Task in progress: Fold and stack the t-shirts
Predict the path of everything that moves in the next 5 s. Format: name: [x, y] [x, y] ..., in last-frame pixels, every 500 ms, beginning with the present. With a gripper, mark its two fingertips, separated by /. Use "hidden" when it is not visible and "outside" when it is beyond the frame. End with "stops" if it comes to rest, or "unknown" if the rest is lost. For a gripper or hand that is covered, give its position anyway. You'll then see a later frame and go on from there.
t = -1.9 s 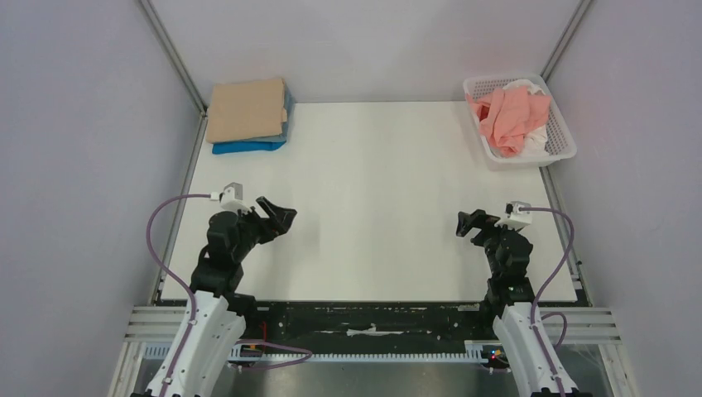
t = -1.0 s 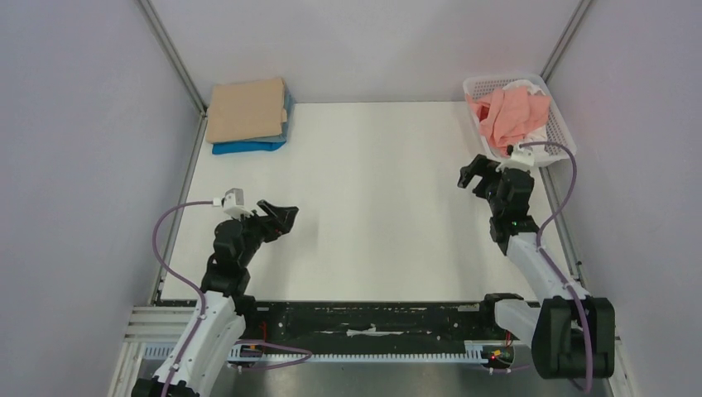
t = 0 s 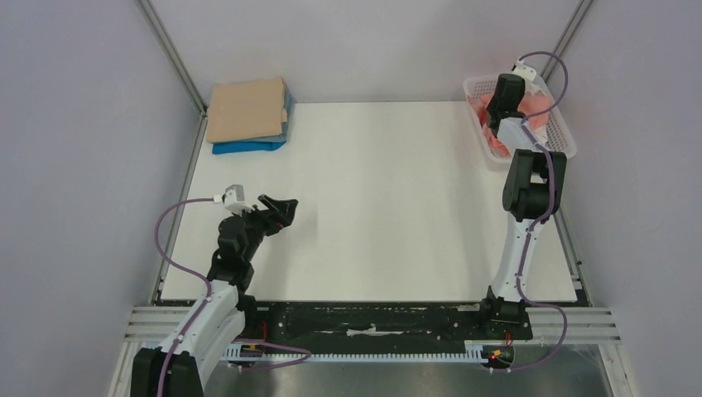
salmon pink t-shirt: [511, 120] [464, 95] [337, 121] [376, 197] [376, 197] [381, 196] [380, 196] [378, 191] [358, 174] [340, 174] [341, 195]
robot's left gripper: [276, 208]/[295, 200] [279, 207]/[297, 199] [281, 208]/[297, 199] [278, 232]/[294, 218] [291, 241]/[310, 225] [323, 235]/[323, 235] [321, 236]/[321, 236] [309, 216]/[309, 216] [267, 151]/[267, 151] [171, 127]/[171, 127] [192, 68]/[192, 68]
robot's right gripper: [503, 103]/[504, 104] [474, 22]/[477, 22] [394, 71]/[396, 70] [414, 169]/[444, 171] [436, 195]/[467, 199] [432, 204]/[463, 206] [426, 217]/[451, 215] [441, 199]/[442, 199] [470, 139]/[471, 139] [540, 104]/[541, 104] [541, 110]/[542, 110]

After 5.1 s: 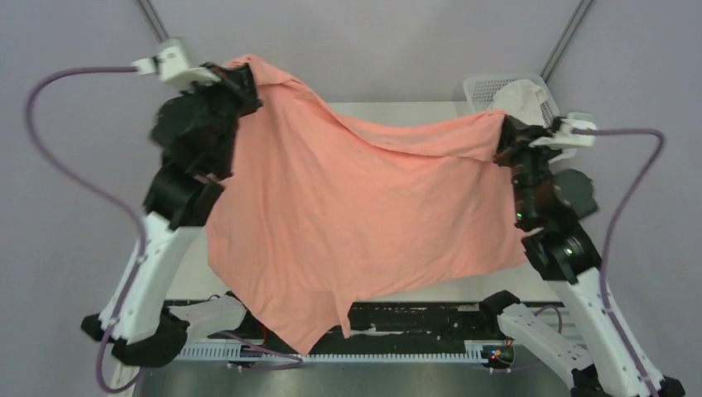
salmon pink t-shirt: [351, 205] [367, 229] [367, 229] [367, 229] [367, 229] [367, 229] [367, 228] [367, 227] [367, 224] stops
robot's left gripper: [253, 64]/[253, 64] [292, 156]/[315, 151] [341, 185]/[363, 184] [370, 225]/[391, 228] [370, 228]/[390, 230] [368, 231]/[388, 233] stops
robot's right gripper: [505, 114]/[506, 114] [448, 174]/[479, 179] [428, 184]/[458, 188] [421, 195]/[448, 201] [420, 191]/[445, 198] [425, 153]/[449, 164] [420, 122]/[447, 128] [403, 195]/[430, 195] [401, 166]/[427, 170] [407, 131]/[432, 137] [413, 118]/[442, 119]

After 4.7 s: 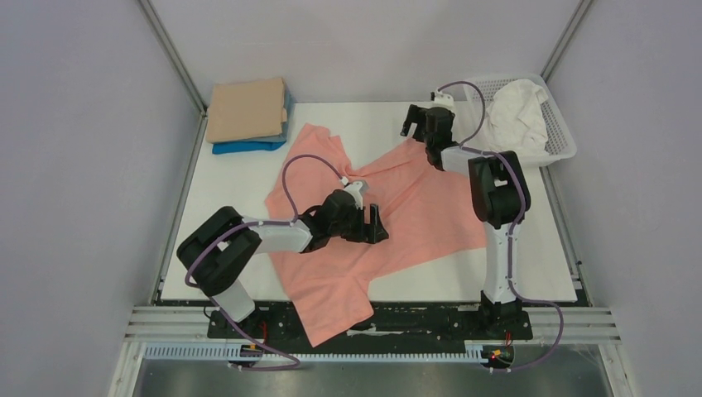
salmon pink t-shirt: [367, 220] [367, 220] [371, 215] [379, 204] [386, 193] stops
robot's left gripper: [367, 233]/[388, 236] [347, 222]/[371, 224] [300, 219]/[324, 212] [319, 181]/[341, 172] [319, 179]/[342, 171] [320, 230]/[348, 229] [300, 287]/[325, 289] [306, 289]/[319, 290] [323, 282]/[323, 282] stops
robot's right gripper: [406, 123]/[432, 127] [422, 140]/[452, 140] [423, 190]/[451, 193] [449, 181]/[475, 193] [453, 183]/[478, 195] [475, 198]/[502, 214] [475, 216]/[502, 234] [478, 217]/[505, 235] [480, 228]/[508, 246] [483, 240]/[507, 257] [484, 239]/[498, 248]

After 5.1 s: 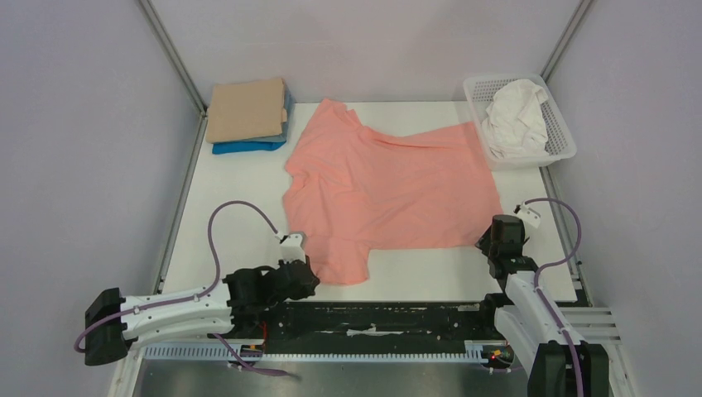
salmon pink t-shirt: [386, 192] [385, 194] [380, 199] [381, 197] [383, 186] [382, 178] [380, 174] [380, 172] [380, 171] [380, 171] [375, 190]
robot's left gripper: [317, 279]/[317, 279] [312, 285]/[312, 285] [309, 301]/[309, 301] [325, 277]/[325, 277] [324, 213]/[324, 213] [313, 172]/[313, 172] [313, 160]/[313, 160] [310, 157]/[310, 157] [302, 154]/[323, 148] [320, 177]/[339, 170] [320, 206]/[337, 197]
robot's right gripper: [485, 239]/[498, 248] [489, 242]/[489, 242] [484, 251]/[484, 251] [481, 251]/[481, 252] [480, 218]/[480, 219] [478, 192]/[478, 192] [476, 179]/[476, 179] [482, 174]/[483, 174] [464, 166]/[490, 177] [427, 183]/[457, 189] [419, 205]/[448, 211]

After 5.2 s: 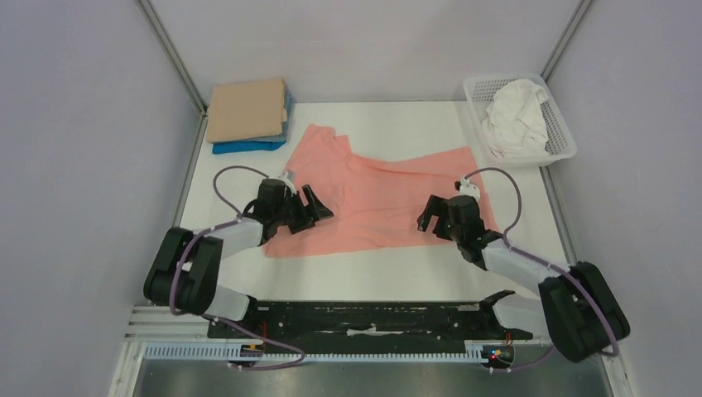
salmon pink t-shirt: [373, 202] [367, 223] [364, 230] stops
robot's left gripper: [315, 223]/[332, 214] [299, 253]/[316, 243] [295, 229]/[314, 218] [295, 159]/[317, 147] [300, 149]/[320, 140] [307, 152]/[325, 147] [316, 155]/[316, 155] [311, 157]/[311, 157] [309, 159]/[309, 159] stops
robot's right gripper: [419, 219]/[446, 226] [414, 249]/[439, 256] [416, 231]/[445, 237] [415, 173]/[448, 177] [420, 182]/[454, 184] [423, 185]/[456, 186] [424, 187]/[457, 189] [436, 169]/[467, 173] [440, 167]/[465, 170] [455, 176]/[472, 180] [463, 179]/[465, 180]

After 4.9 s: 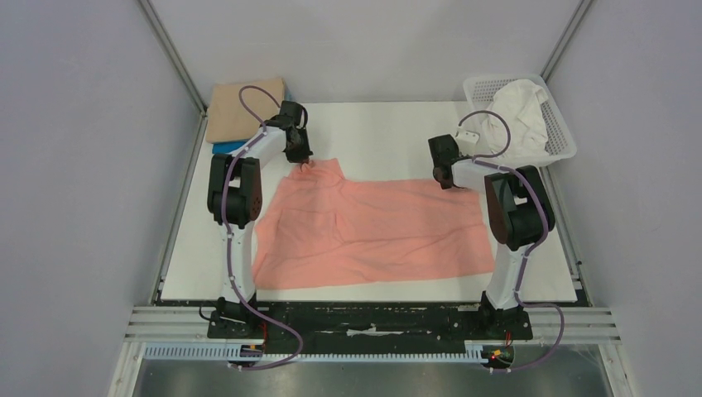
salmon pink t-shirt: [365, 230] [365, 230] [365, 230] [367, 233] [369, 239] [371, 245] stops
robot's left gripper: [308, 162]/[308, 162] [308, 161]/[308, 161] [308, 160]/[308, 160] [312, 183]/[312, 183] [308, 204]/[308, 204] [301, 227]/[301, 227] [306, 250]/[306, 250] [305, 278]/[326, 276] [307, 252]/[331, 249] [329, 279]/[351, 280] [316, 264]/[340, 261]
robot's right gripper: [462, 178]/[467, 180] [462, 177]/[463, 177] [460, 174]/[460, 174] [457, 187]/[458, 187] [468, 194]/[469, 194] [475, 196]/[476, 196] [472, 197]/[473, 197] [478, 220]/[509, 233] [462, 208]/[495, 218] [452, 206]/[485, 213] [432, 211]/[462, 213]

